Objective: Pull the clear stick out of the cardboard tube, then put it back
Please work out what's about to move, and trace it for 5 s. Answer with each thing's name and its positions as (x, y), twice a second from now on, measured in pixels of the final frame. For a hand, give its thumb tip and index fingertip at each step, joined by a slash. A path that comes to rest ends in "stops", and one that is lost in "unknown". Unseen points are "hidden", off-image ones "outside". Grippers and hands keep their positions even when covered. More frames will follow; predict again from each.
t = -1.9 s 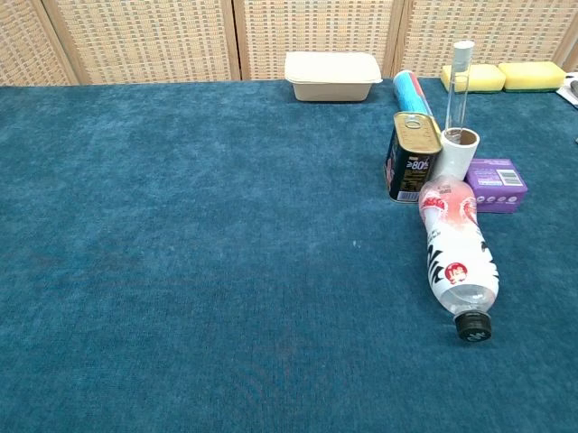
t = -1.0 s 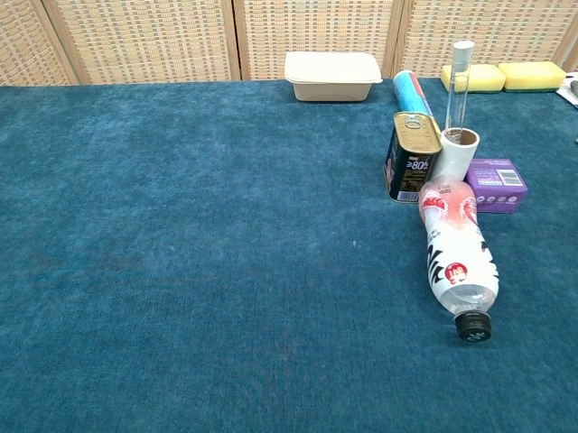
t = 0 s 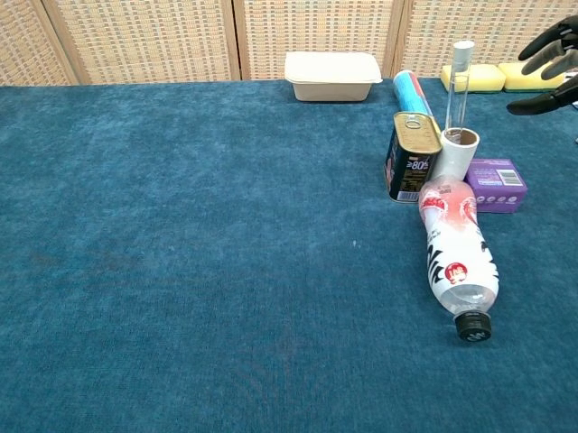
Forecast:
black five-fingered robot hand: (508, 108)/(519, 59) (467, 122)/(473, 71) (449, 127)/(454, 76) (436, 129)/(440, 81) (433, 129)/(437, 85) (435, 133)/(438, 95) (436, 129)/(442, 97) (443, 124)/(451, 99) (441, 125)/(453, 103) (437, 125)/(452, 106) (431, 116)/(447, 99)

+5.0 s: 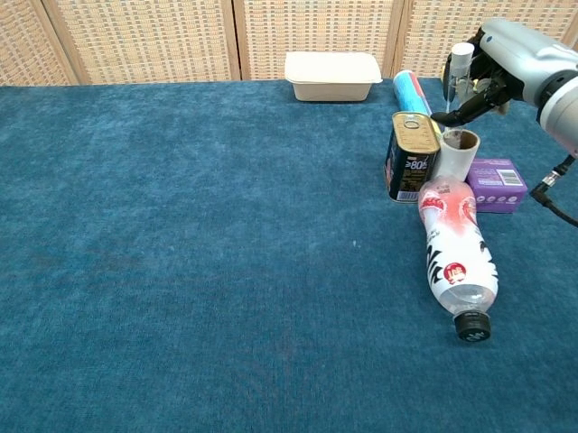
clear stick with white cap: (454, 111) (456, 100) (461, 85) (475, 63) (487, 45) (497, 27) (554, 16) hidden hidden hidden hidden
black five-fingered robot hand: (431, 116)/(447, 99) (429, 101)/(449, 85) (433, 83)/(455, 67) (447, 56)/(471, 39) (457, 32)/(482, 13) (465, 15)/(491, 2) outside outside outside outside outside

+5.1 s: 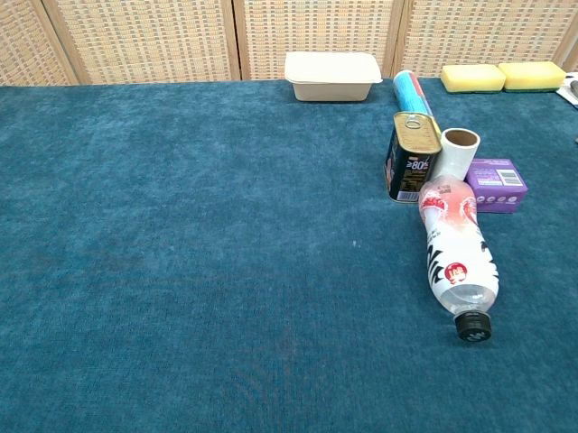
clear stick with white cap: hidden hidden hidden hidden hidden (564, 20) (544, 27) (522, 34) (490, 41) (469, 46) (472, 43)
black five-fingered robot hand: outside outside outside outside outside (528, 0)/(557, 0) (506, 6)/(535, 0) (483, 14)/(512, 0) (452, 22)/(482, 1) (430, 28)/(459, 6) (435, 25)/(464, 4)

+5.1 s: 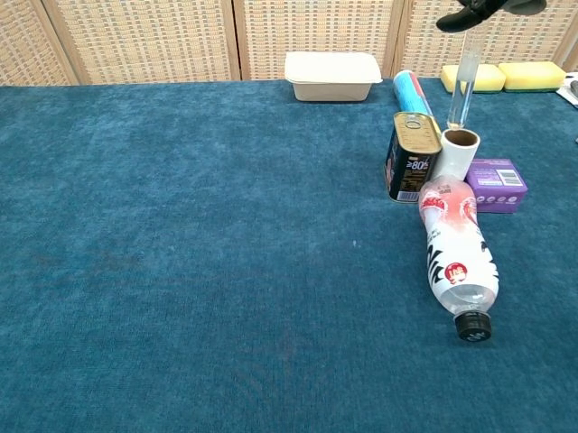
clear stick with white cap: (473, 41) (488, 51) (483, 61) (469, 72) (458, 76) (454, 83) (456, 91) (455, 99) (455, 99) (454, 100) (457, 107)
black five-fingered robot hand: (437, 23)/(466, 4) (451, 35)/(480, 14) (446, 47)/(475, 28) (432, 62)/(459, 43) (418, 70)/(445, 53) (415, 79)/(440, 63) (418, 89)/(442, 73) (419, 100)/(441, 84) (424, 98)/(437, 80) (430, 96)/(429, 72) (436, 97)/(431, 67)

